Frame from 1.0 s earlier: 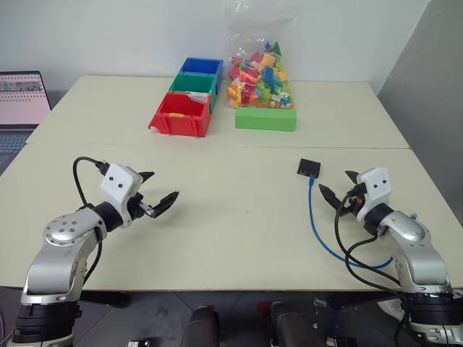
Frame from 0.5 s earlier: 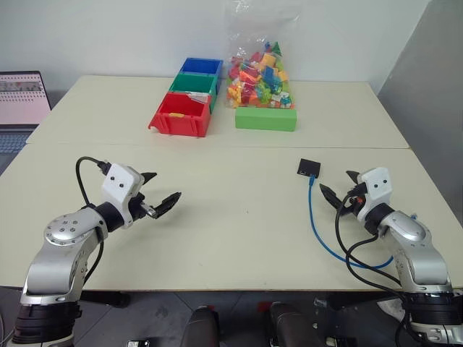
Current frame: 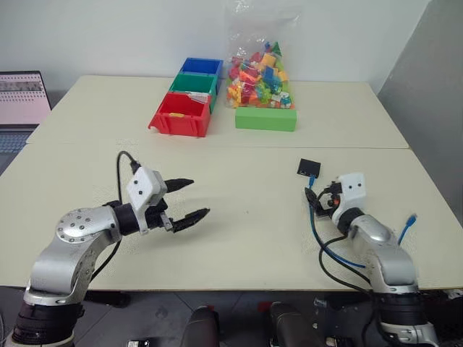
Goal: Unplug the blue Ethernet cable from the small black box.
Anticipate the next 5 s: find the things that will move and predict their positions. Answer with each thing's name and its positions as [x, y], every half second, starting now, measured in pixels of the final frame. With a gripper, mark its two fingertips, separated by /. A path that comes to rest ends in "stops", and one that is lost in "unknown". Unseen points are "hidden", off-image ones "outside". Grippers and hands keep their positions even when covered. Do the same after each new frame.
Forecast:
small black box: [309, 168] [309, 168] [303, 167] [245, 187] [208, 213] [208, 209] [211, 214] [214, 213] stops
blue Ethernet cable: [347, 261] [347, 261] [348, 261] [339, 243] [320, 224] [321, 223] [322, 226] [324, 226] [326, 227] [326, 227] [327, 222]
left gripper: [194, 181]/[210, 209] [204, 189]/[216, 219] [203, 188]/[217, 216] [199, 190]/[212, 208] [205, 197]/[215, 217] [205, 200]/[208, 210] [208, 204]/[211, 214] [211, 202]/[214, 215] stops
right gripper: [305, 187]/[333, 181] [299, 184]/[327, 181] [304, 180]/[315, 179] [266, 189]/[268, 184] [234, 202]/[234, 194] [235, 198]/[234, 191] [234, 207]/[235, 184] [231, 216]/[235, 186] [226, 215]/[231, 190] [226, 210]/[230, 194] [228, 208]/[231, 198]

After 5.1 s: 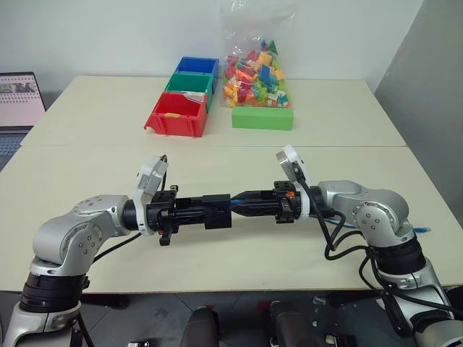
small black box: [217, 211] [217, 211] [217, 211] [217, 211] [218, 212] [209, 211] [198, 202] [176, 181] [144, 157] [143, 169] [144, 169]
blue Ethernet cable: [328, 221] [329, 223] [329, 224] [329, 223] [328, 220] [341, 218] [353, 215] stops
left gripper: [213, 200]/[216, 213] [213, 200]/[216, 213] [213, 200]/[216, 213] [214, 200]/[216, 213] [214, 200]/[217, 213] [205, 201]/[209, 212] [196, 193]/[201, 202] [173, 175]/[180, 182] [140, 153]/[150, 158] [134, 169]/[154, 172] [123, 174]/[150, 183]
right gripper: [229, 207]/[231, 199] [232, 210]/[234, 197] [233, 209]/[235, 197] [233, 208]/[235, 197] [234, 206]/[236, 199] [251, 194]/[253, 189] [275, 176]/[278, 173] [269, 176]/[277, 164] [245, 185]/[259, 160] [241, 190]/[253, 165] [255, 190]/[269, 166]

